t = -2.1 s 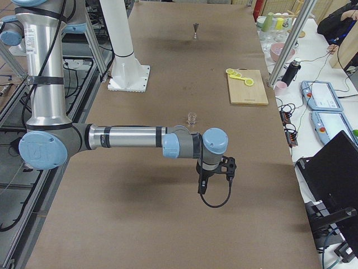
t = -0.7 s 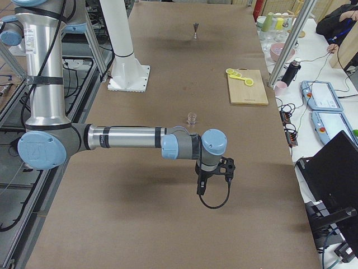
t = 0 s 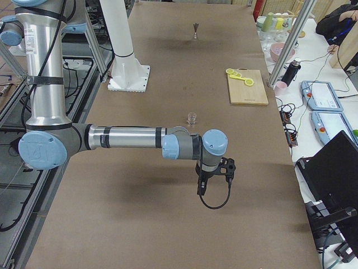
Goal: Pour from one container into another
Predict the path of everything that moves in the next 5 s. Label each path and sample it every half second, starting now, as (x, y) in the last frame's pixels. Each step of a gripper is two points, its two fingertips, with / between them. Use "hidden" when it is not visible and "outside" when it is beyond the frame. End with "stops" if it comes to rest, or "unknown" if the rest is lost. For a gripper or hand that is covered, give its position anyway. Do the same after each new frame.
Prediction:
robot's right gripper: (202, 173)/(200, 191) (202, 173)/(200, 192) (202, 173)/(200, 192) (204, 172)/(202, 191) (205, 171)/(203, 190) (205, 171)/(202, 190) (209, 170)/(207, 189) (216, 159)/(216, 177) (220, 148)/(222, 165) (223, 137)/(226, 153) (222, 125)/(227, 140)

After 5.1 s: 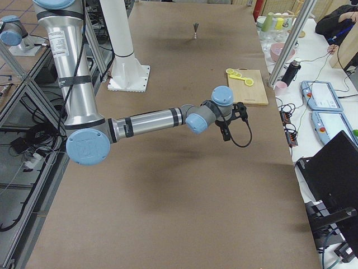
robot's left gripper: outside outside outside outside outside outside outside/(207, 1) (220, 0)/(213, 6) (225, 3)/(218, 11) (226, 7)/(218, 14) (228, 3)/(220, 12)
robot's right gripper: (220, 123)/(225, 138) (205, 119)/(214, 132) (196, 116)/(207, 127) (192, 120)/(206, 128) (189, 124)/(203, 128) (186, 124)/(201, 125) (187, 124)/(201, 125) (190, 123)/(205, 123) (187, 121)/(201, 121) stops

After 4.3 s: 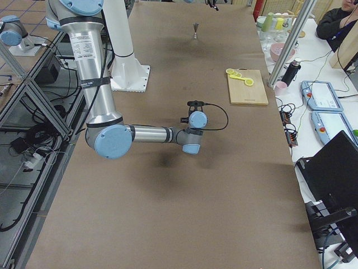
robot's left gripper: (227, 4)/(219, 12) (227, 5)/(219, 13) (228, 2)/(221, 12) (223, 8)/(218, 16) (212, 16)/(208, 23) (199, 20)/(196, 27) (191, 18)/(189, 25) (186, 18)/(183, 25) (185, 19)/(182, 25) (184, 22)/(182, 28) (186, 25)/(183, 31)
robot's right gripper: (186, 121)/(200, 121) (186, 119)/(200, 119) (185, 120)/(199, 119) (185, 120)/(198, 120) (188, 120)/(196, 120) (191, 120)/(199, 120) (195, 120)/(203, 120) (202, 119)/(210, 119) (209, 109)/(217, 110) (211, 104)/(219, 104) (210, 103)/(219, 104)

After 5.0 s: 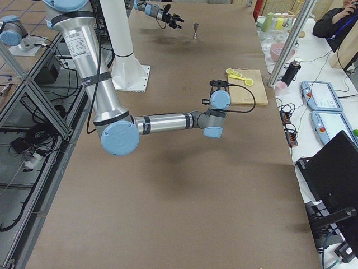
steel double-cone jigger: (195, 31) (195, 31) (195, 31) (195, 31) (195, 31) (196, 32) (198, 34) (205, 39) (212, 44) (219, 48) (226, 52)
robot's left gripper: (185, 25)/(183, 31) (190, 27)/(189, 32) (194, 29)/(193, 34) (198, 30)/(198, 35) (199, 31)/(199, 35) (200, 33)/(200, 35) (202, 36)/(202, 38) (208, 40)/(208, 41) (215, 48)/(214, 49) (224, 50)/(224, 52) (230, 55)/(229, 57)
robot's right gripper: (210, 103)/(219, 104) (211, 100)/(220, 101) (212, 98)/(220, 99) (213, 97)/(221, 98) (211, 93)/(220, 93) (210, 89)/(218, 90) (208, 87)/(216, 88) (209, 85)/(217, 86) stops

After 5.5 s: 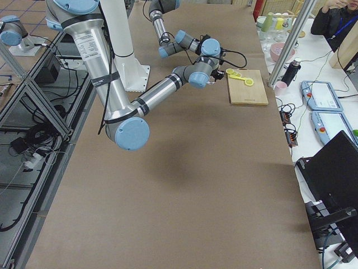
small clear glass cup: (211, 79) (207, 73) (202, 67) (201, 70) (206, 68) (211, 65) (216, 61) (216, 61) stops
steel double-cone jigger: (221, 57) (214, 61) (208, 66) stops
robot's left gripper: (224, 63)/(223, 65) (217, 69)/(215, 71) stops
robot's right gripper: (207, 79)/(215, 80) (204, 70)/(212, 72) (197, 68)/(205, 69) (197, 72)/(206, 73) (202, 69)/(210, 70) (209, 65)/(217, 66) (212, 64)/(220, 65) (212, 63)/(220, 64) (210, 63)/(218, 64) stops

